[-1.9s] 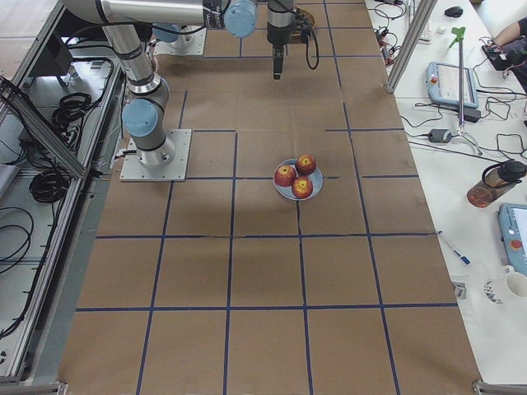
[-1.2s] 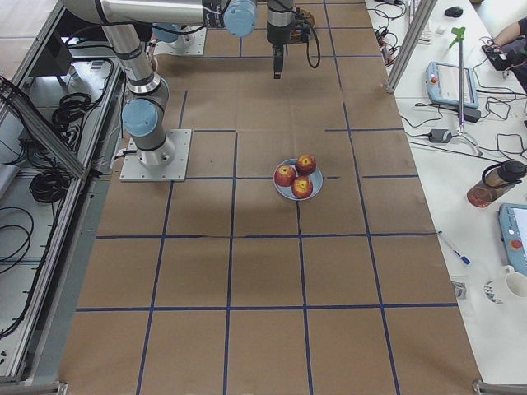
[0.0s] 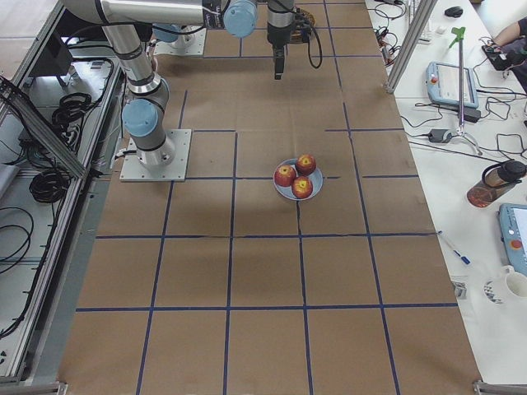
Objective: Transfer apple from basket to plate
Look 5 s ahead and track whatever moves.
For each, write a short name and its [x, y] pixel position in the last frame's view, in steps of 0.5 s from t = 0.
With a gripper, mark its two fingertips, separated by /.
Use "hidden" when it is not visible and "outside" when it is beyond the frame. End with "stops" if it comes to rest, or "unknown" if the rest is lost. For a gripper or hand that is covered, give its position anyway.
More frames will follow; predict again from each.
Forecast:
right gripper: outside outside outside outside [290, 20]/[290, 12] [290, 22]/[290, 15] [289, 26]/[289, 18] [289, 24]/[289, 16] [289, 18]/[289, 11] [289, 47]/[289, 39] [289, 75]/[289, 66]

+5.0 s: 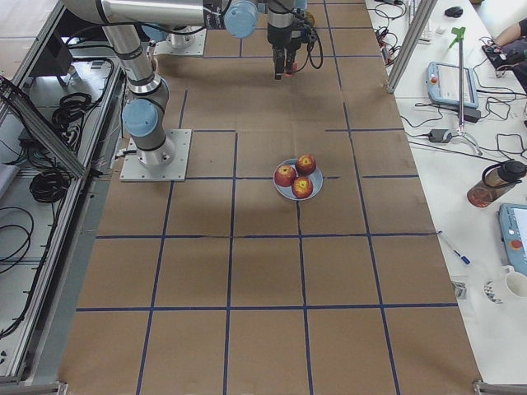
red-yellow apple: [290, 68] [291, 77] [291, 86] [291, 86] [291, 86] [291, 86] [291, 86] [291, 86] [291, 86] [291, 86] [296, 92]
left gripper: [278, 80]/[278, 73] [278, 80]/[278, 73] [278, 80]/[278, 73] [278, 79]/[278, 73] [278, 79]/[278, 73] [279, 77]/[280, 71] [282, 74]/[282, 68] [285, 72]/[284, 66] [289, 84]/[289, 77] [293, 94]/[292, 85] [298, 99]/[297, 90]
right gripper: [289, 74]/[289, 66] [290, 83]/[290, 75] [291, 92]/[291, 83] outside outside outside outside outside outside outside outside

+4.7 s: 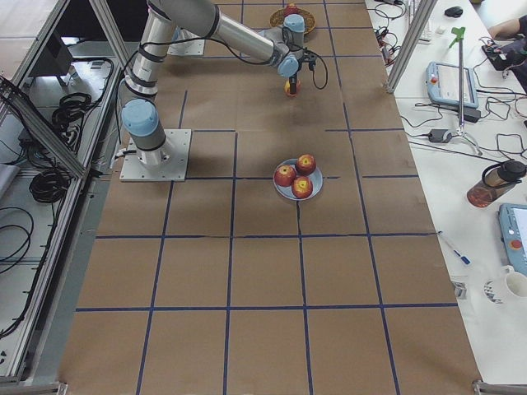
red-yellow apple: [291, 86] [299, 96] [306, 106] [305, 125] [303, 146] [301, 167] stops
left gripper: [293, 93]/[292, 85] [301, 103]/[299, 94] [308, 112]/[306, 103] [308, 132]/[307, 121] [307, 153]/[305, 142] [306, 174]/[303, 163] [306, 163]/[306, 152] [307, 151]/[309, 142] [308, 140]/[312, 132] [297, 116]/[300, 109] [286, 93]/[287, 86]

